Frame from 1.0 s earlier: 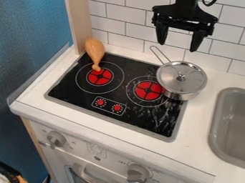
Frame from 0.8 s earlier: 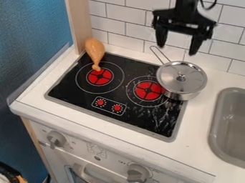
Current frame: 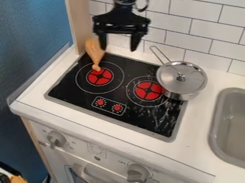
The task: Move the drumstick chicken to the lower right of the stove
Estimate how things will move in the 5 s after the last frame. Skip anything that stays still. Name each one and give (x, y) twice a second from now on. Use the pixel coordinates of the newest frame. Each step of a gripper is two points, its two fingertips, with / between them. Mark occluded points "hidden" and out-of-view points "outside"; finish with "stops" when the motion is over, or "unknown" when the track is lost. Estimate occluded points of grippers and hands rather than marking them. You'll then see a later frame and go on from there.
orange toy chicken drumstick: (95, 52) (95, 52) (95, 52) (96, 52) (96, 52) (99, 48) (119, 37) (134, 73) (146, 108) (146, 112) (142, 115)
black robot gripper: (103, 50)/(133, 51) (91, 59)/(118, 59) (87, 69)/(112, 69) (90, 69)/(108, 69) (93, 70)/(103, 69) (97, 69)/(108, 67) (124, 63)/(134, 60) (145, 101)/(155, 96) (160, 136)/(170, 129) (161, 138)/(170, 131) (153, 139)/(175, 128)

